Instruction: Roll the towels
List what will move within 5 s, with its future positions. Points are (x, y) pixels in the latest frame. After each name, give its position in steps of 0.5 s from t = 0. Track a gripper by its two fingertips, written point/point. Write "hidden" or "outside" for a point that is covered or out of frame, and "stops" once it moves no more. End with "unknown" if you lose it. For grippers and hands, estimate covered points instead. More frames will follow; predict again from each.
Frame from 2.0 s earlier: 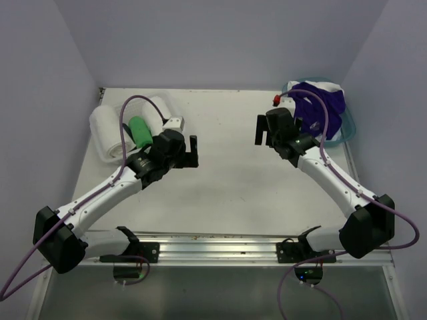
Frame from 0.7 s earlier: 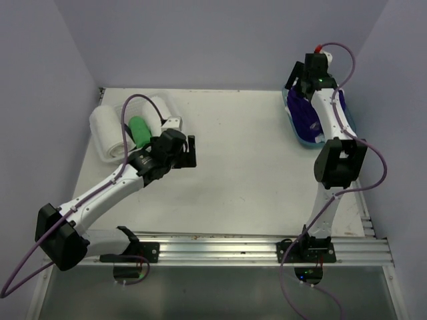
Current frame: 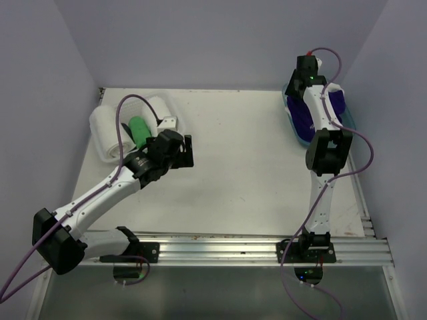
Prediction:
purple towel: (316, 112) (316, 112) (314, 109) (300, 100) (262, 133) (247, 147) (247, 148) (248, 148) (247, 148) (245, 147) (242, 147)
robot's left gripper: (166, 157)/(190, 156) (164, 158)/(189, 157) (162, 157)/(187, 156) (160, 154)/(185, 152) (157, 150)/(182, 147) (197, 168)/(218, 168) (231, 154)/(250, 153) (240, 150)/(241, 150) (223, 151)/(223, 151) (219, 149)/(219, 149) (217, 145)/(217, 145)
robot's right gripper: (291, 95)/(300, 98) (296, 96)/(296, 96) (308, 74)/(308, 74) (332, 30)/(332, 30) (254, 93)/(260, 94) (269, 146)/(284, 151) (265, 155)/(281, 160) (264, 155)/(279, 161) (261, 158)/(274, 164) (258, 156)/(272, 162) (255, 166)/(263, 167)

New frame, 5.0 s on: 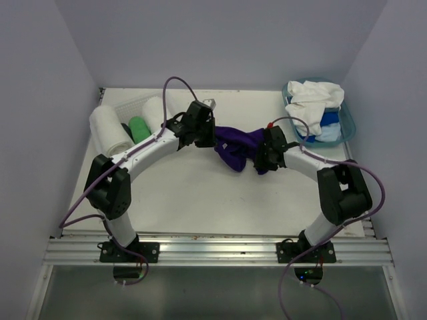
purple towel: (242, 147) (240, 140) (237, 147) (233, 159) (230, 167) (230, 167) (220, 151) (220, 158) (228, 174) stops
robot's left gripper: (217, 145)/(217, 145) (209, 127)/(209, 127) (182, 93)/(182, 93) (169, 157)/(185, 156) (163, 188)/(181, 185) (175, 186)/(175, 186) (171, 141)/(171, 141) (175, 125)/(180, 124) (163, 162)/(179, 159) (158, 183)/(170, 179) (171, 173)/(171, 173)
robot's right gripper: (255, 166)/(263, 167) (276, 127)/(276, 127) (310, 96)/(310, 96) (293, 167)/(306, 175) (280, 171)/(294, 179) (276, 169)/(287, 175) (291, 149)/(291, 149) (304, 160)/(306, 161) (291, 179)/(303, 186) stops

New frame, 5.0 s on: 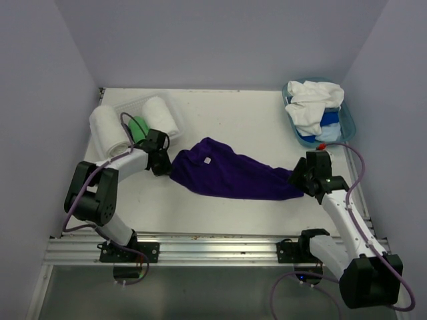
purple towel: (228, 175) (225, 174) (222, 174) (220, 173) (220, 173) (220, 173) (219, 172) (220, 166) (225, 132) (229, 141) (237, 164)
white plastic basket: (138, 127) (135, 119) (132, 112) (131, 109) stops
robot's left gripper: (170, 173)/(170, 173) (161, 155)/(161, 155) (158, 160)/(158, 160) (156, 163)/(156, 163) (156, 164)/(156, 164) (156, 164)/(156, 164) (156, 164)/(156, 164) (155, 151)/(155, 151) (132, 99)/(132, 99) (128, 103)/(128, 103) (108, 122)/(108, 122)
robot's right gripper: (289, 180)/(301, 186) (287, 177)/(299, 183) (278, 184)/(292, 191) (279, 208)/(289, 214) (276, 204)/(285, 210) (276, 204)/(284, 210) (278, 206)/(284, 211) (286, 183)/(286, 183) (317, 124)/(317, 124) (330, 123)/(330, 123) (366, 144)/(366, 144)

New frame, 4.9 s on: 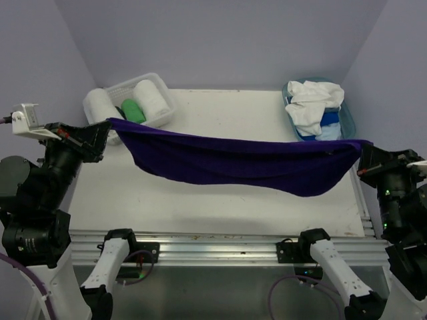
purple towel: (239, 160) (226, 186) (223, 176) (223, 183) (224, 185) (224, 185) (224, 185) (224, 185) (225, 183) stops
robot's left gripper: (109, 120)/(109, 120) (137, 145)/(137, 145) (146, 149)/(146, 149) (150, 166)/(150, 166) (151, 186)/(151, 186) (149, 195)/(149, 195) (145, 202)/(155, 194) (164, 179)/(170, 175) (168, 183)/(173, 179) (157, 181)/(166, 177) (147, 196)/(161, 188)
robot's right gripper: (366, 141)/(366, 141) (314, 148)/(314, 148) (288, 139)/(288, 139) (297, 165)/(297, 165) (300, 173)/(300, 173) (301, 179)/(301, 179) (293, 178)/(308, 186) (288, 167)/(290, 168) (289, 165)/(290, 166) (288, 161)/(293, 163) (287, 166)/(292, 168)

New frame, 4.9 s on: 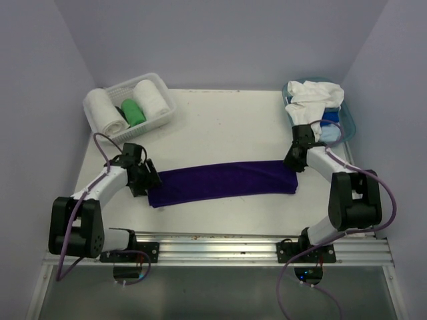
purple towel: (223, 181) (225, 181) (194, 175) (211, 177) (216, 179) (222, 180) (224, 180) stops
robot's left gripper: (147, 193)/(161, 186) (158, 189)/(158, 189) (132, 159)/(132, 159) (173, 153)/(173, 153) (224, 165)/(224, 165) (244, 171)/(244, 171) (249, 175)/(249, 175) (247, 172)/(260, 174) (219, 166)/(231, 166) (207, 177)/(218, 176) (202, 184)/(213, 184)
robot's right gripper: (287, 166)/(292, 168) (288, 164)/(293, 167) (266, 169)/(271, 170) (257, 175)/(265, 177) (260, 182)/(266, 183) (258, 180)/(259, 180) (257, 179)/(259, 180) (261, 182)/(267, 184) (264, 179)/(275, 182) (254, 179)/(265, 183) (259, 179)/(259, 179)

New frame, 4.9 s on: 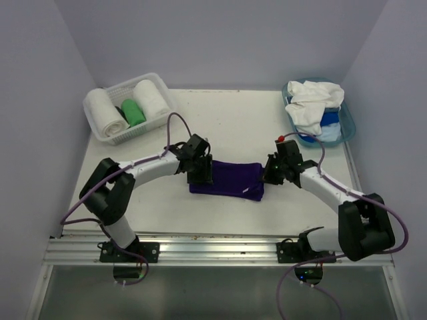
purple towel: (227, 179) (228, 180) (229, 181) (230, 182) (229, 184) (231, 173) (229, 170) (226, 167) stops
robot's left gripper: (202, 183)/(213, 183) (203, 185)/(214, 184) (208, 162)/(218, 161) (202, 164)/(212, 162) (197, 173)/(206, 171) (200, 196)/(211, 196) (205, 189)/(208, 189) (205, 194)/(208, 194) (199, 190)/(207, 190) (195, 195)/(202, 194) (198, 196)/(205, 196)
robot's right gripper: (259, 180)/(259, 180) (262, 188)/(270, 190) (263, 174)/(265, 174) (264, 179)/(265, 179) (263, 176)/(263, 176) (233, 135)/(236, 135) (249, 147)/(250, 147) (241, 153)/(242, 153) (244, 166)/(248, 166) (237, 193)/(238, 193) (237, 192)/(245, 192)

